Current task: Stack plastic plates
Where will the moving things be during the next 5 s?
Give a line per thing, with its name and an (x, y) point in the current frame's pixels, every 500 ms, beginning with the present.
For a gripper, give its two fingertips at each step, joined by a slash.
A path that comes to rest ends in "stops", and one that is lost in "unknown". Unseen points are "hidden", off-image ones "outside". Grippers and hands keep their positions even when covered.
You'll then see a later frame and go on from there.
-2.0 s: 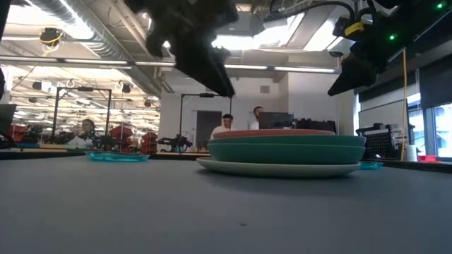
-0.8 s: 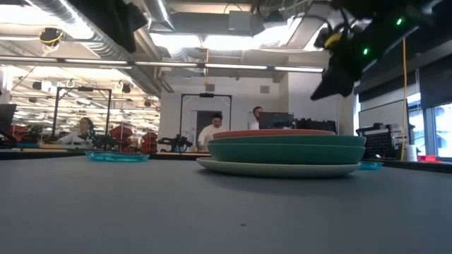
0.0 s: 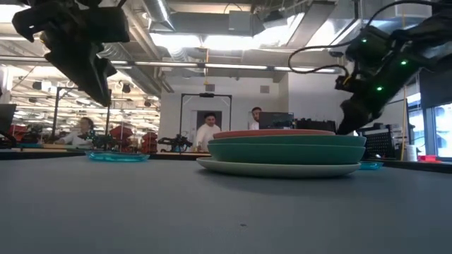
translucent blue plate: (351, 164) (351, 164) (351, 164) (350, 164) hidden hidden hidden hidden (278, 114) (269, 102) (267, 119)
robot's left gripper: (108, 105)/(102, 101) (121, 102)/(117, 98) (123, 101)/(119, 98) (126, 100)/(122, 98) (126, 100)/(122, 98) (128, 100)/(124, 98) (137, 93)/(135, 90) (138, 92)/(136, 89) (140, 90)/(138, 87) (142, 89)/(139, 87) (151, 87)/(148, 85)
robot's right gripper: (337, 135)/(341, 133) (335, 141)/(339, 142) (340, 157)/(344, 157) (343, 166)/(346, 165) (342, 167)/(343, 167) (337, 159)/(337, 159) (313, 142)/(313, 142) (295, 125)/(295, 125) (279, 96)/(279, 96) (286, 79)/(286, 79) (274, 105)/(273, 105)

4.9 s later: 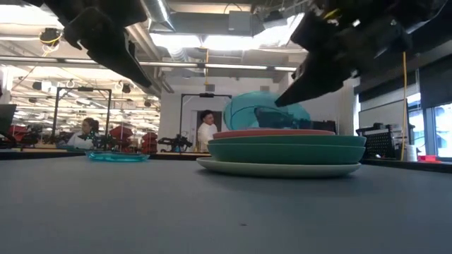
translucent blue plate: (118, 156) (118, 156) (118, 156) (119, 156) (123, 154) (128, 153) (150, 142) (194, 97) (228, 87) (238, 99) (247, 111)
robot's left gripper: (150, 86)/(147, 84) (150, 93)/(149, 92) (132, 128)/(134, 130) (122, 148)/(124, 151) (120, 160)/(123, 163) (123, 161)/(124, 161) (158, 134)/(158, 134) (196, 84)/(196, 84) (226, 67)/(226, 67) (246, 87)/(246, 86) (246, 91)/(246, 90)
robot's right gripper: (277, 105)/(277, 105) (273, 102)/(271, 104) (271, 99)/(268, 100) (265, 94)/(263, 94) (263, 97)/(262, 96) (263, 97)/(262, 96) (259, 88)/(259, 87) (262, 46)/(259, 47) (338, 2)/(319, 12) (329, 13)/(315, 19) (330, 15)/(315, 20)

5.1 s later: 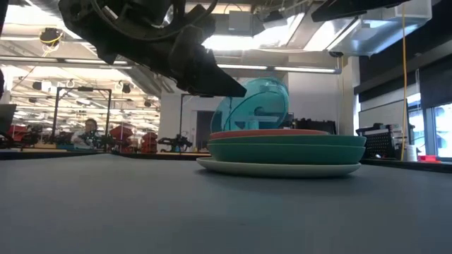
translucent orange plate: hidden hidden hidden hidden hidden hidden hidden (44, 109) (220, 78) hidden hidden
robot's left gripper: (245, 93)/(245, 93) (239, 96)/(239, 94) (172, 69)/(163, 57) (5, 91)/outside outside outside outside (62, 113)/(62, 113) (202, 68)/(202, 68) (234, 85)/(234, 85) (237, 110)/(237, 110)

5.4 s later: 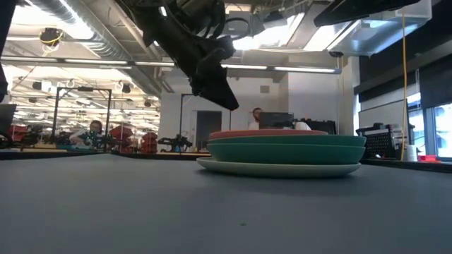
translucent green plate: hidden hidden hidden hidden hidden hidden hidden hidden hidden (334, 107) (262, 84)
robot's left gripper: (235, 109)/(237, 107) (230, 83)/(230, 80) (201, 84)/(198, 79) (186, 89)/(181, 83) (185, 91)/(180, 85) stops
robot's right gripper: (332, 20)/(317, 26) (333, 23)/(319, 29) (362, 59)/(345, 66) outside outside outside outside outside outside (350, 105)/(350, 105) (285, 88)/(285, 88)

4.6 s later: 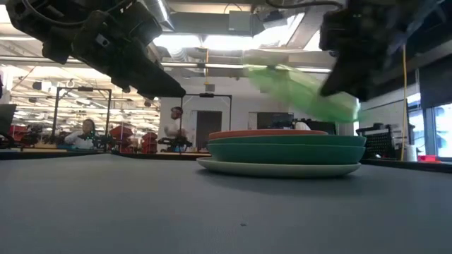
translucent green plate: (302, 90) (251, 83) (254, 118) (260, 122) hidden hidden hidden hidden hidden hidden hidden
robot's left gripper: (184, 94)/(179, 88) (184, 93)/(179, 88) (184, 94)/(179, 88) (184, 94)/(179, 88) (184, 94)/(179, 88) (187, 92)/(183, 86) (188, 63)/(188, 62) (187, 61)/(187, 61) (158, 76)/(158, 76) (138, 74)/(138, 74) (129, 77)/(129, 77)
robot's right gripper: (324, 95)/(324, 95) (280, 87)/(281, 87) (281, 117)/(281, 117) (291, 125)/(291, 125) (291, 125)/(294, 128) (296, 94)/(298, 98) (306, 84)/(307, 87) (327, 70)/(327, 70) (345, 71)/(345, 71) (345, 81)/(345, 81) (346, 87)/(346, 87)

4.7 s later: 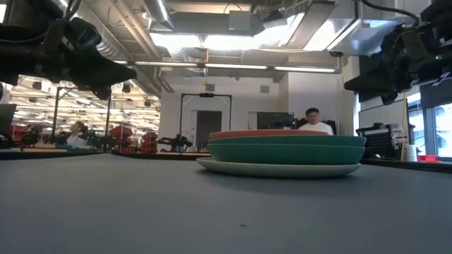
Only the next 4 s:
robot's left gripper: (136, 74)/(136, 74) (126, 70)/(126, 70) (119, 65)/(119, 65) stops
robot's right gripper: (345, 87)/(345, 87) (350, 83)/(350, 83) (351, 83)/(351, 83) (352, 83)/(352, 83) (352, 74)/(352, 74) (352, 77)/(351, 77) stops

